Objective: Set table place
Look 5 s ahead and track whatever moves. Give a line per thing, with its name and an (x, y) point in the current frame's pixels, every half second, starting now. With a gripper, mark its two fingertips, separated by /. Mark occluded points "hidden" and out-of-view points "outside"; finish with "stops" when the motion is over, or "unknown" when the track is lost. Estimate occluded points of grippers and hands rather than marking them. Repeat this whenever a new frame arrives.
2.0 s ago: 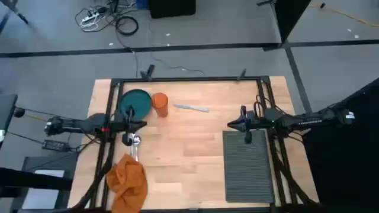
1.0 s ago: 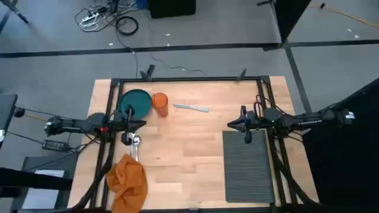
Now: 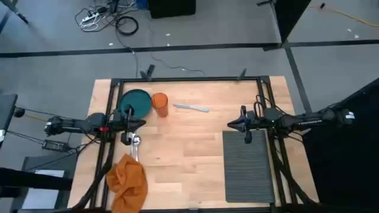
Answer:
gray ribbed placemat: (247, 166) (247, 166) (247, 166) (245, 166) (231, 159) (228, 157) (228, 157) (228, 157) (227, 153) (227, 148) (225, 143)
left gripper: (146, 121)/(146, 123) (146, 117)/(146, 119) (152, 121)/(152, 123) (160, 136)/(160, 137) (173, 152)/(173, 153) (182, 158)/(181, 160) (184, 159)/(183, 160) (184, 159)/(183, 160) (184, 158)/(184, 160) stops
right gripper: (227, 124)/(227, 125) (228, 121)/(228, 122) (231, 137)/(232, 139) (227, 144)/(227, 146) (215, 138)/(215, 140) (231, 162)/(230, 164) (237, 187)/(236, 189) (238, 193)/(233, 199) (240, 188)/(235, 193) (242, 181)/(238, 184) (242, 175)/(240, 177)

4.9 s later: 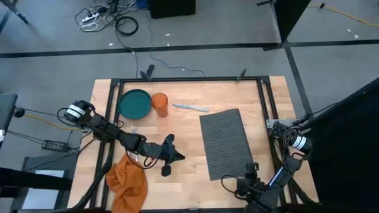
gray ribbed placemat: (226, 144) (222, 142) (218, 140) (216, 138) (217, 138) (217, 138) (217, 138) (217, 137) (217, 136) (217, 136) (214, 138)
left gripper: (185, 157)/(185, 159) (192, 162)/(191, 166) (198, 167)/(198, 173) (201, 169)/(201, 175) (200, 166)/(199, 170) (199, 167)/(198, 170) (200, 167)/(199, 169) (200, 166)/(199, 169) (200, 166)/(200, 168) (201, 165)/(200, 168) (196, 168)/(196, 170)
right gripper: (243, 176)/(241, 177) (238, 174)/(235, 175) (232, 172)/(230, 173) (228, 171)/(226, 173) (228, 172)/(224, 174) (235, 177)/(228, 182) (230, 170)/(224, 174) (229, 168)/(226, 170) (228, 167)/(225, 169) (227, 167)/(225, 169) (233, 164)/(231, 166)

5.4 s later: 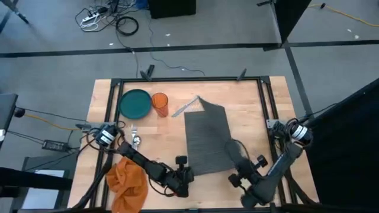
gray ribbed placemat: (211, 139) (207, 146) (202, 149) (201, 149) (201, 148) (197, 146) (200, 145) (208, 145) (216, 145) (208, 152) (208, 153)
left gripper: (192, 171)/(191, 173) (187, 177)/(187, 179) (186, 180)/(185, 182) (186, 180)/(185, 183) (186, 180)/(186, 182) (187, 180)/(186, 182) (187, 179)/(186, 181) (188, 177)/(187, 180) (188, 176)/(188, 178) (186, 185)/(185, 188) (186, 186)/(185, 189)
right gripper: (239, 161)/(237, 163) (248, 169)/(246, 171) (237, 181)/(235, 185) (222, 184)/(219, 191) (218, 181)/(216, 186) (216, 174)/(214, 176) (220, 170)/(218, 173) (229, 172)/(226, 175) (237, 174)/(234, 176) (243, 169)/(237, 177) (225, 150)/(220, 157)

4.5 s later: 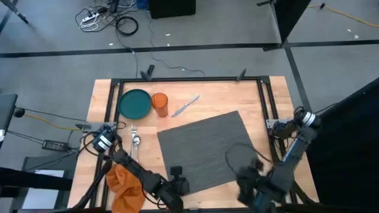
gray ribbed placemat: (208, 152) (208, 153) (207, 155) (205, 157) stops
left gripper: (186, 185)/(185, 188) (186, 186)/(185, 189) (180, 185)/(180, 188) (176, 184)/(175, 186) (174, 180)/(173, 184) (174, 177)/(174, 183) (174, 177)/(173, 183) (166, 172)/(164, 180) (144, 165)/(140, 173) (139, 174)/(133, 184) (137, 179)/(134, 184)
right gripper: (243, 169)/(237, 177) (225, 150)/(220, 157) (224, 155)/(221, 160) (225, 158)/(222, 162) (227, 155)/(224, 159) (228, 152)/(225, 156) (229, 149)/(227, 154) (230, 145)/(228, 151) (225, 145)/(223, 152) (225, 149)/(223, 156) (225, 150)/(223, 157)

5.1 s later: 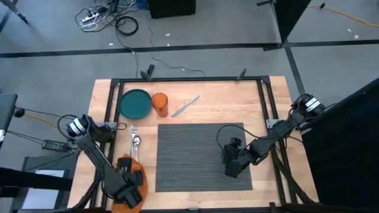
orange cloth napkin: (127, 185) (129, 185) (146, 175) (168, 156) (186, 149) (188, 147) (190, 145) stops
left gripper: (136, 179)/(134, 183) (139, 176)/(137, 178) (156, 160)/(155, 162) (171, 144)/(171, 146) (190, 136)/(190, 138) (192, 134)/(192, 136) (193, 132)/(193, 134) (189, 129)/(189, 131) stops
right gripper: (225, 150)/(223, 157) (224, 151)/(222, 160) (211, 157)/(213, 167) (209, 150)/(211, 163) (211, 150)/(211, 162) (208, 151)/(208, 159) (206, 152)/(206, 155) (225, 141)/(225, 144) (223, 145)/(223, 151) (207, 151)/(207, 162) (208, 145)/(208, 151)

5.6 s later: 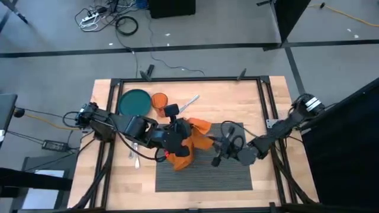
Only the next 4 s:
orange cloth napkin: (189, 142) (194, 135) (184, 133) (184, 137) stops
left gripper: (190, 128)/(190, 130) (186, 122)/(187, 124) (187, 115)/(188, 121) (184, 115)/(188, 127) (176, 138)/(178, 145) (179, 139)/(182, 147) (183, 141)/(186, 148) (184, 139)/(187, 147) (177, 144)/(180, 150)
right gripper: (208, 137)/(209, 139) (228, 122)/(228, 124) (235, 122)/(236, 124) (227, 134)/(226, 140) (202, 135)/(201, 144) (212, 141)/(211, 147) (222, 146)/(221, 150) (218, 143)/(218, 146) (206, 140)/(206, 144)

